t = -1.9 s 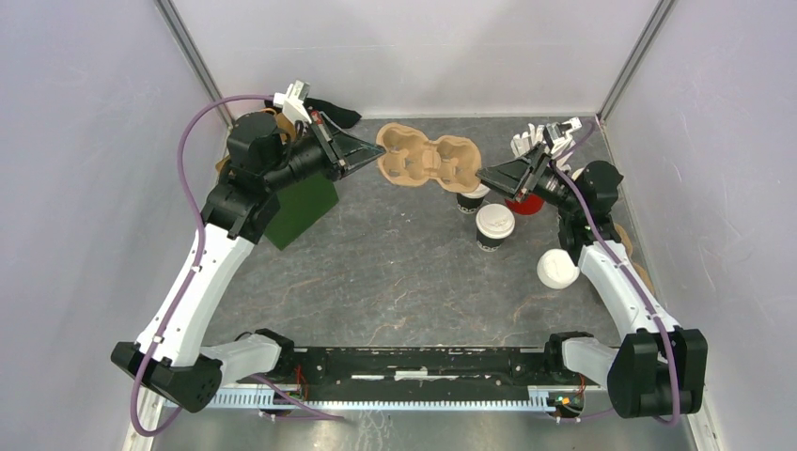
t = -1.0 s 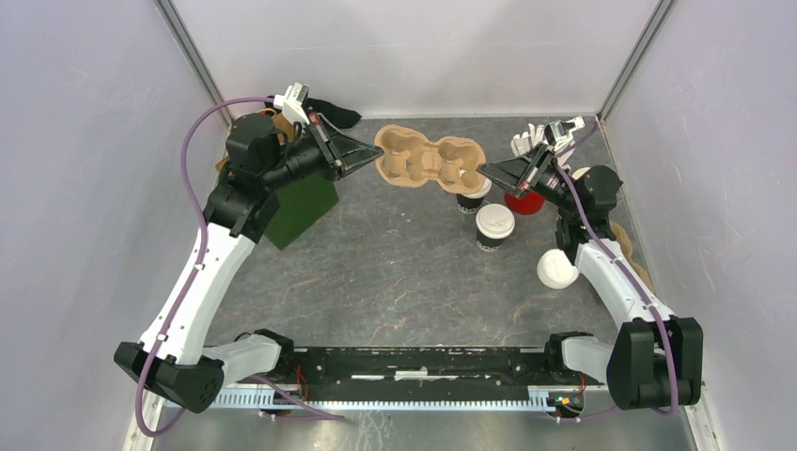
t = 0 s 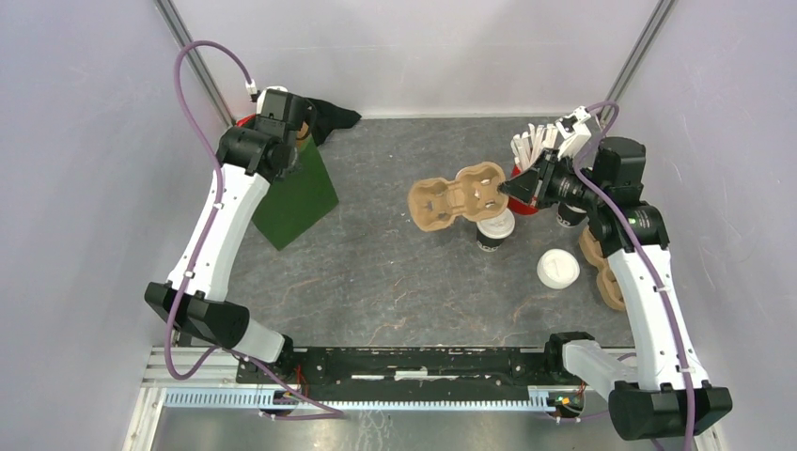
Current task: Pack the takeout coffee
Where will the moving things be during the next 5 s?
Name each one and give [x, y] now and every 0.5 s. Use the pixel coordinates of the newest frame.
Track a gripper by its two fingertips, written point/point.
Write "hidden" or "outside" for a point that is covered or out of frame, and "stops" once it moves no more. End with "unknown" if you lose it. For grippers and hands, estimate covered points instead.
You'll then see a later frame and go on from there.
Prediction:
brown cardboard cup carrier: [458, 196] [462, 167] [462, 154] [467, 162] [467, 164] [468, 167] [467, 168] [465, 172] [458, 179] [452, 185] [450, 179]
green paper bag: [289, 189] [309, 200] [353, 245] [349, 248] [347, 248] [350, 227] [339, 228] [339, 228] [339, 228] [339, 227] [339, 219]
robot's left gripper: [273, 166]/[276, 166] [329, 205]/[329, 205] [392, 239]/[406, 241] [320, 178]/[360, 170] [370, 169]/[370, 169] [362, 197]/[396, 204] [339, 162]/[378, 163] [328, 159]/[365, 162] [353, 162]/[353, 162] [330, 156]/[364, 157] [337, 169]/[364, 172]
robot's right gripper: [500, 185]/[500, 185] [506, 146]/[506, 146] [505, 143]/[505, 143] [508, 148]/[508, 148] [509, 148]/[509, 148] [508, 152]/[508, 152] [506, 152]/[506, 152] [504, 157]/[504, 157] [494, 163]/[494, 163] [494, 170]/[494, 170] [492, 170]/[492, 170]

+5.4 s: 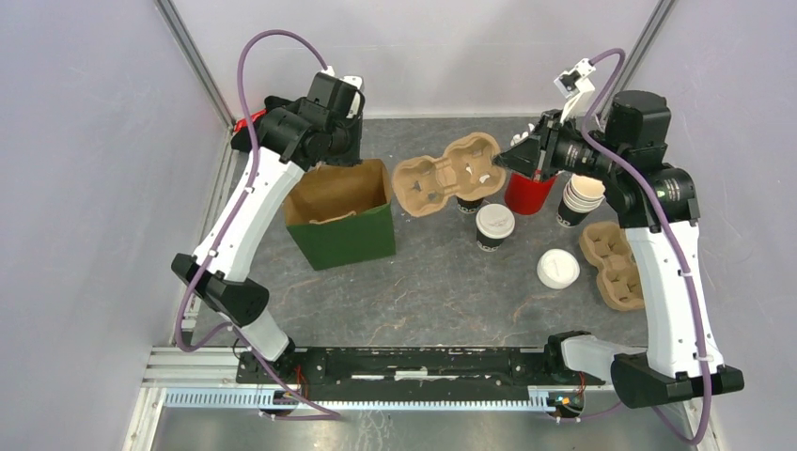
brown cardboard cup carrier: [448, 174] [421, 167] [400, 175] [423, 171] [419, 187] [420, 188] [425, 177] [423, 176] [412, 179] [401, 182] [391, 186]
green paper bag: [340, 213] [348, 185] [363, 192] [375, 177] [374, 198] [376, 206] [380, 198] [380, 196] [386, 200] [392, 205] [397, 209]
robot's left gripper: [355, 159]/[355, 159] [364, 150]/[364, 150] [381, 149]/[381, 149] [395, 152]/[395, 152] [395, 166]/[395, 166] [388, 169]/[399, 163] [321, 173]/[350, 162] [323, 174]/[332, 171] [331, 172]/[331, 172] [345, 194]/[345, 194] [349, 194]/[349, 194]
robot's right gripper: [495, 157]/[495, 157] [471, 150]/[471, 150] [445, 154]/[445, 154] [460, 157]/[460, 157] [450, 170]/[450, 170] [456, 171]/[456, 171] [458, 163]/[458, 163] [456, 161]/[456, 161] [455, 158]/[455, 158] [445, 158]/[445, 158] [421, 170]/[421, 170]

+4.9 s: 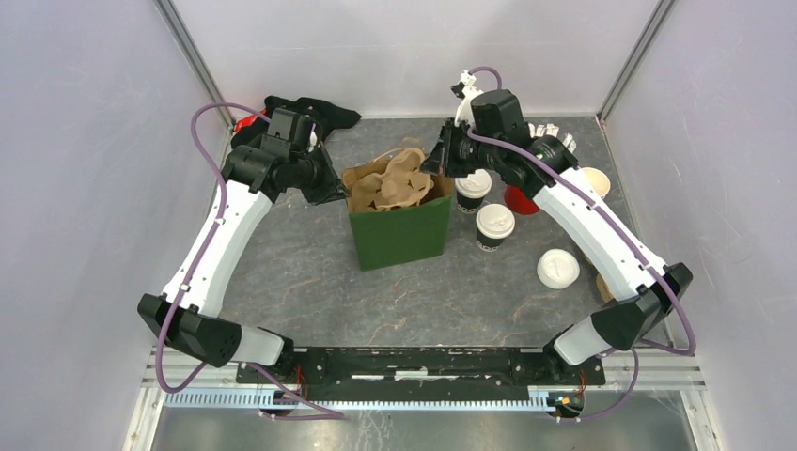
brown cardboard cup carrier: [391, 184] [397, 195] [400, 206] [401, 208] [395, 206] hidden hidden [342, 184] hidden hidden hidden
green paper bag: [397, 209] [397, 209] [397, 209] [397, 209] [392, 206] [358, 203] [338, 196] [333, 178] [346, 195] [360, 224] [366, 214]
robot's left gripper: [349, 194]/[349, 194] [349, 195]/[349, 195] [348, 196]/[348, 196] [348, 197]/[348, 197] [343, 193]/[343, 193] [327, 164]/[327, 164] [343, 123]/[343, 123] [319, 195]/[319, 195] [330, 151]/[330, 151] [342, 182]/[342, 182] [340, 198]/[340, 198]
robot's right gripper: [422, 167]/[422, 167] [418, 172]/[418, 172] [455, 147]/[481, 150] [456, 160]/[486, 156] [445, 176]/[445, 176] [434, 130]/[435, 130] [448, 150]/[449, 150] [477, 138]/[483, 137] [451, 163]/[479, 158] [439, 163]/[469, 157] [415, 199]/[438, 194]

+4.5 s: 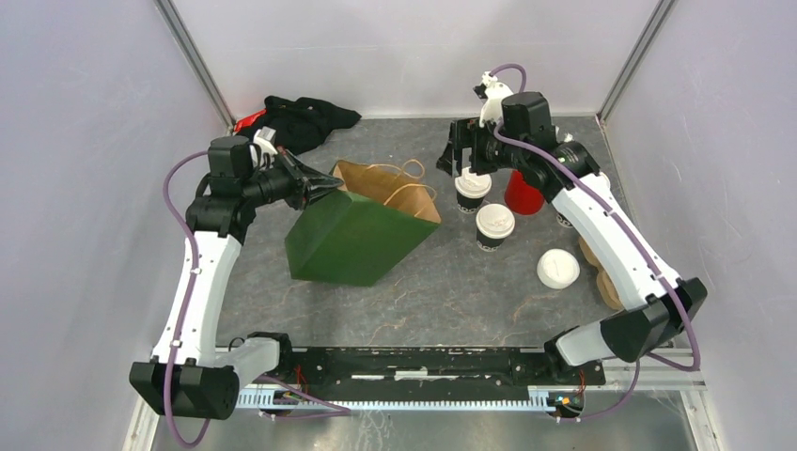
brown cardboard cup carrier: hidden hidden [384, 209] [387, 179] [381, 167] hidden hidden hidden hidden hidden hidden
green paper bag: [360, 224] [366, 214] [372, 203] [381, 184] [374, 170] [377, 187] stops
robot's left gripper: [342, 182]/[342, 182] [340, 198]/[340, 198] [331, 178]/[331, 178] [330, 200]/[330, 200] [327, 203]/[327, 203] [317, 201]/[320, 198] [296, 185]/[319, 160] [297, 209]/[322, 186] [309, 219]/[332, 197] stops
robot's right gripper: [439, 163]/[469, 157] [415, 199]/[438, 195] [422, 182]/[422, 182] [434, 156]/[434, 156] [421, 155]/[421, 155] [411, 163]/[419, 160] [409, 147]/[446, 134] [486, 201]/[523, 191] [481, 218]/[514, 205] stops

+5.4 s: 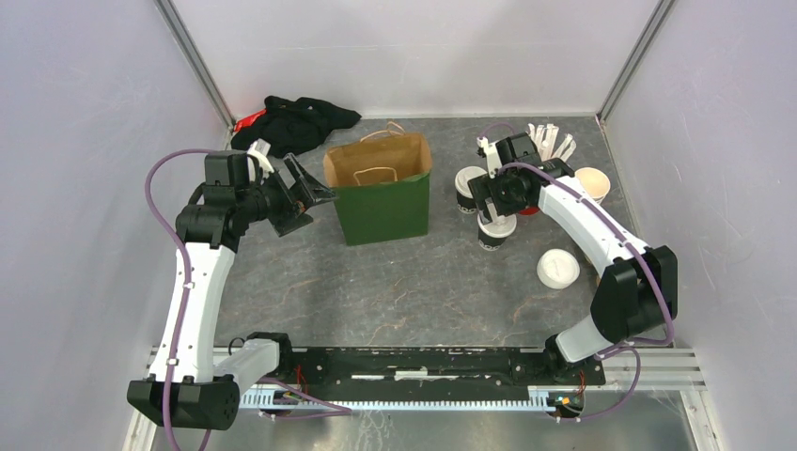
green paper bag: [379, 188] [379, 188] [379, 188] [379, 188] [379, 188] [379, 188] [377, 188] [374, 193] [371, 205] [373, 213] [378, 220]
black coffee cup with white lid: [496, 225] [496, 225] [497, 225] [497, 225] [498, 223] [493, 209] [459, 175] [421, 165] [387, 192] [374, 193] hidden
robot's left gripper: [313, 217]/[336, 196] [314, 216]/[336, 195] [314, 216]/[336, 195] [314, 215]/[336, 194] [311, 211]/[334, 189] [313, 183]/[336, 165] [321, 175]/[333, 170] [329, 180]/[329, 180] [330, 202]/[330, 202] stops
robot's right gripper: [483, 219]/[515, 207] [482, 219]/[513, 207] [483, 221]/[512, 209] [484, 221]/[513, 209] [486, 218]/[512, 207] [491, 210]/[518, 196] [485, 177]/[513, 158] [421, 179]/[439, 148] [392, 216]/[403, 177] [399, 202]/[413, 160] [370, 246]/[375, 205]

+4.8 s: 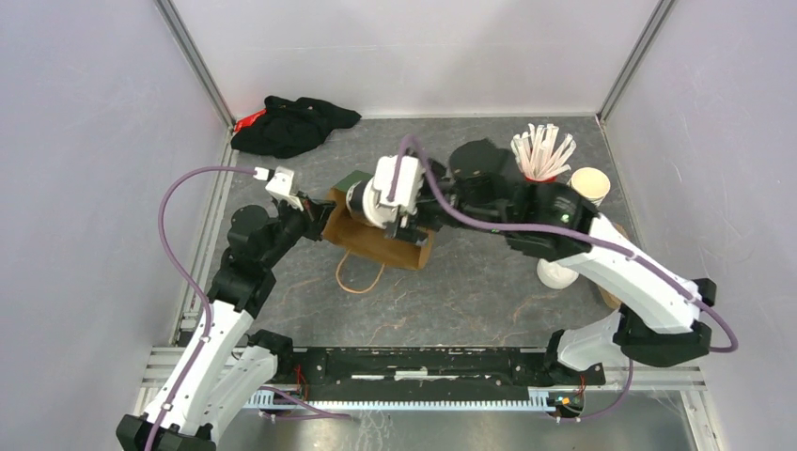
robot's left gripper: [334, 202]/[334, 202] [332, 219]/[332, 219] [330, 221]/[330, 221] [331, 223]/[331, 223] [334, 231]/[334, 231] [335, 232]/[335, 232] [335, 232]/[335, 232] [335, 232]/[335, 232] [331, 212]/[331, 212] [345, 215]/[345, 215] [330, 211]/[330, 211]
robot's right gripper: [384, 220]/[393, 178] [366, 251]/[369, 212] [366, 252]/[363, 216] [386, 239]/[382, 207] [390, 229]/[385, 198] [395, 227]/[388, 198] [392, 232]/[387, 201] [392, 231]/[391, 203] [386, 236]/[388, 206] [399, 261]/[405, 231] [392, 250]/[400, 222]

